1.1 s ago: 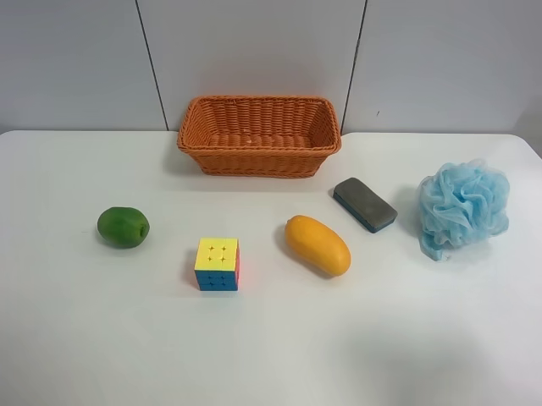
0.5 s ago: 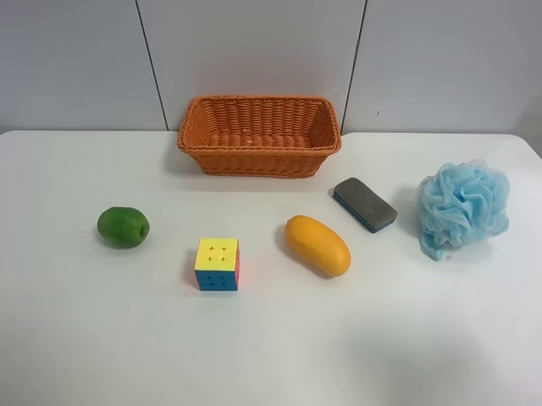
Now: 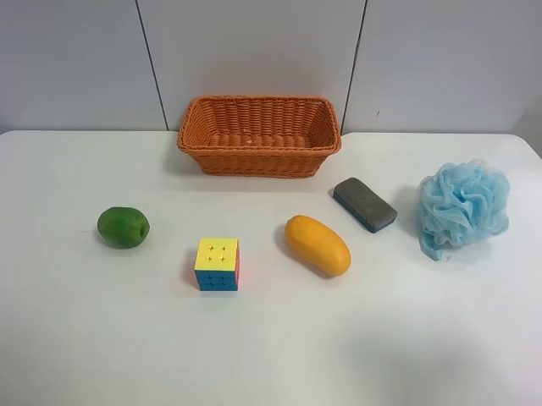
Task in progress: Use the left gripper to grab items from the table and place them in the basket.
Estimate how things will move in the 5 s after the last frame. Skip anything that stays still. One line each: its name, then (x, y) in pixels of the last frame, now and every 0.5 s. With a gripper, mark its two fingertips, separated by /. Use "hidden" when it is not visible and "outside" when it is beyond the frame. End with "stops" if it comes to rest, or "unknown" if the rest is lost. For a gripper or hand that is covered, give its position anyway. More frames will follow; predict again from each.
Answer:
Rubik's cube: (218, 265) (218, 265) (218, 265) (218, 265) (218, 265) (217, 265) (217, 265) (216, 250) (212, 194) (218, 116) (238, 105)
black gripper: outside outside (44, 203)/(115, 211) (133, 227)/(216, 232) (173, 255)/(249, 254) (186, 265)/(253, 265) (194, 264)/(241, 269) (191, 249)/(241, 254) (185, 191)/(239, 199) (192, 111)/(243, 123) (217, 101)/(259, 108)

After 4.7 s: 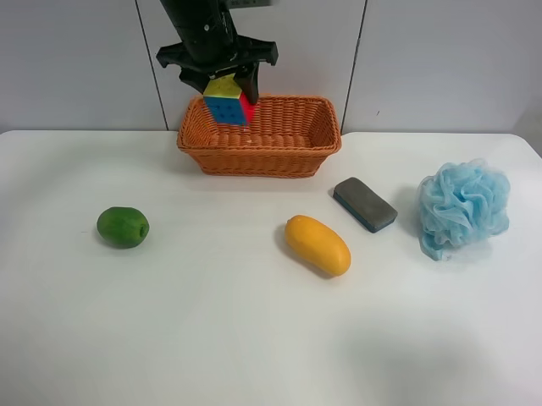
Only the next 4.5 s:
Rubik's cube: (230, 99) (242, 109) (250, 127) (258, 133) stops
black gripper: (207, 95)/(253, 105) (222, 104)/(262, 111) (230, 121)/(272, 124) (209, 105)/(262, 109) (166, 95)/(228, 102) (136, 92)/(202, 102) outside outside outside outside

